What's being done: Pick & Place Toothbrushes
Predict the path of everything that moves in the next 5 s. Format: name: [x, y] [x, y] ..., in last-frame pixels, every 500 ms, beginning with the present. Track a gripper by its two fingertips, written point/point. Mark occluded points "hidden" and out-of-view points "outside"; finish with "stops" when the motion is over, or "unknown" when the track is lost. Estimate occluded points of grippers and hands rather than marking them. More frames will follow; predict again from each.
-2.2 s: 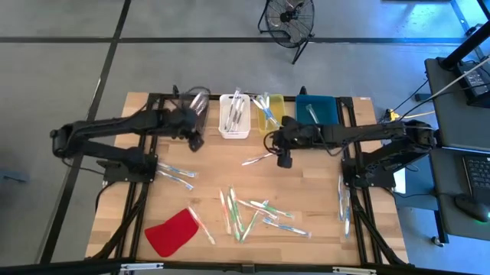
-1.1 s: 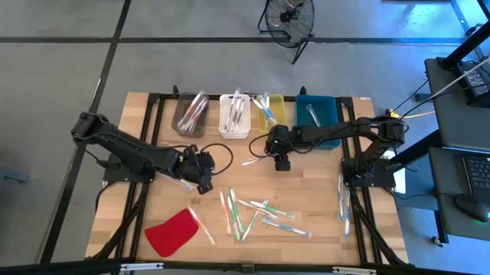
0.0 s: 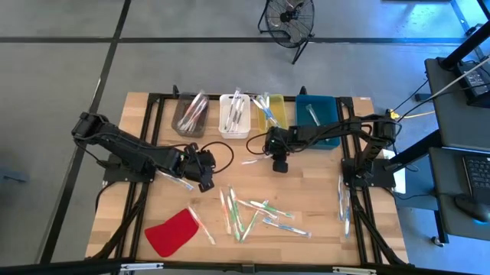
purple wrapped toothbrush: [259, 159] [263, 158] [267, 160] [270, 162] [264, 152] [261, 140] [258, 132] [250, 137] [247, 139] stops
robot's left gripper: [209, 161]/[213, 171] [209, 161]/[213, 170] [210, 154]/[214, 163] [218, 151]/[223, 160] [232, 147]/[236, 156] [241, 143]/[245, 152] [251, 139]/[253, 148] [253, 133]/[255, 142] [253, 133]/[254, 140] [254, 138]/[254, 139] [253, 137]/[253, 138]
robot's right gripper: [273, 158]/[273, 155] [279, 159]/[279, 157] [284, 161]/[284, 160] [288, 167]/[288, 166] [274, 158]/[274, 157] [269, 144]/[269, 142] [263, 141]/[264, 140] [257, 149]/[258, 148] [255, 151]/[255, 149] [255, 150]/[255, 149] [255, 156]/[257, 149]

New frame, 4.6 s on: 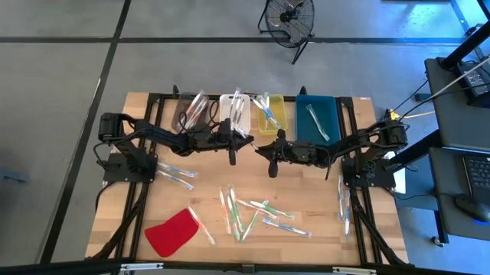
purple wrapped toothbrush: [247, 140] [249, 142] [240, 123] [232, 102] [230, 94] [237, 102] [239, 106] [239, 107] stops
robot's left gripper: [254, 138]/[254, 139] [252, 137]/[253, 138] [243, 125]/[243, 126] [234, 101]/[234, 101] [232, 94]/[233, 95] [238, 100]/[238, 101] [237, 103]/[237, 104] [237, 105]/[237, 106] [236, 104]/[237, 105] stops
robot's right gripper: [255, 150]/[255, 149] [255, 157]/[257, 149] [262, 157]/[266, 147] [263, 157]/[266, 149] [263, 157]/[266, 150] [264, 157]/[266, 150] [264, 157]/[266, 151] [264, 158]/[267, 150] [264, 157]/[266, 151] [266, 158]/[267, 153] [268, 171]/[268, 167]

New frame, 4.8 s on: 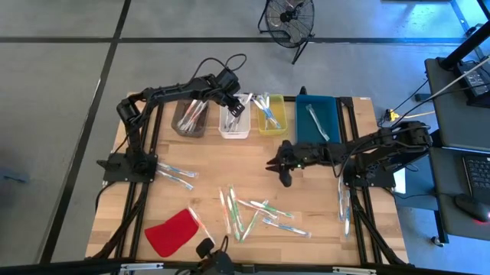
robot's left gripper: [234, 102]/[238, 106] [234, 102]/[238, 107] [245, 117]/[247, 121] [253, 129]/[254, 133] [255, 150]/[256, 154] [258, 164]/[259, 168] [258, 173]/[258, 177] [257, 175]/[257, 179] [257, 175]/[257, 179] [246, 164]/[247, 168] [233, 155]/[234, 159]
robot's right gripper: [266, 168]/[266, 163] [275, 173]/[275, 171] [283, 178]/[283, 177] [301, 179]/[301, 179] [313, 191]/[313, 190] [326, 196]/[327, 195] [332, 206]/[336, 204] [337, 212]/[346, 208] [337, 210]/[343, 208] [335, 210]/[338, 209] [334, 209]/[337, 208]

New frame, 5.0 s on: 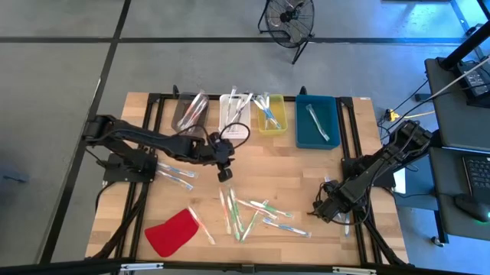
blue wrapped toothbrush: [334, 198] [318, 194] [299, 186] [278, 168] [264, 144] [264, 120] [269, 108] [271, 106] [270, 108] stops
robot's left gripper: [233, 155]/[234, 159] [232, 161]/[233, 165] [231, 164]/[232, 168] [229, 165]/[230, 169] [224, 173]/[225, 177] [217, 181]/[218, 185] [216, 185]/[217, 189] stops
robot's right gripper: [334, 209]/[337, 208] [326, 209]/[328, 208] [304, 199]/[305, 198] [282, 183]/[283, 182] [264, 156]/[265, 155] [264, 128]/[264, 127] [274, 108]/[275, 107] [273, 119]/[274, 118] stops

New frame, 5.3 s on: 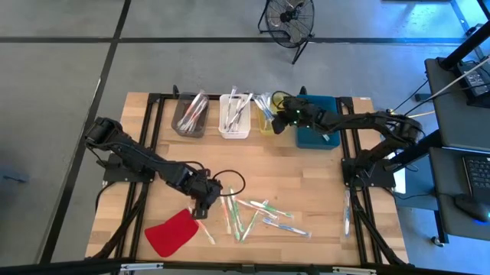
orange wrapped toothbrush: [201, 225] [201, 225] [201, 225] [201, 224] [202, 220] [204, 215] [204, 199] hidden hidden hidden [193, 109]
robot's left gripper: [211, 195]/[210, 205] [205, 208]/[201, 219] [207, 219]/[202, 230] [207, 220]/[201, 230] [206, 219]/[204, 222] [208, 214]/[207, 215] [208, 198]/[208, 199] [206, 171]/[206, 172] [202, 146]/[202, 147] [196, 125]/[196, 126] [195, 107]/[195, 107]
robot's right gripper: [273, 115]/[277, 112] [286, 115]/[287, 114] [286, 118]/[287, 118] [286, 119]/[287, 118] [286, 119]/[287, 118] [286, 119]/[286, 119] [285, 132]/[285, 131] [281, 146]/[281, 146] [280, 159]/[280, 158] [280, 167]/[281, 166] [281, 166]/[281, 166]

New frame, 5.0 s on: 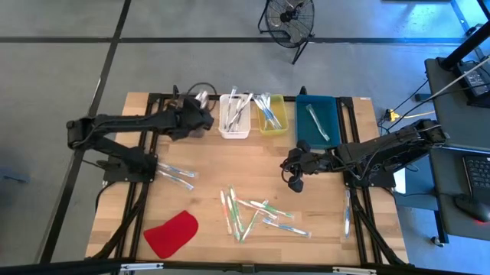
robot's left gripper: [195, 107]/[195, 107] [195, 106]/[196, 106] [195, 108]/[196, 108] [192, 106]/[196, 107] [193, 106]/[200, 109] [202, 110]/[209, 114] [218, 127]/[224, 133] [221, 134]/[226, 141] [224, 144]/[228, 152] [224, 149]/[228, 157] [225, 149]/[228, 157]
robot's right gripper: [281, 166]/[281, 166] [280, 167]/[280, 165] [280, 166]/[280, 166] [281, 175]/[282, 173] [295, 178]/[296, 176] [306, 185]/[307, 185] [316, 197]/[316, 196] [330, 207]/[331, 207] [336, 206]/[337, 206] [345, 212]/[349, 210] [342, 217]/[352, 214]

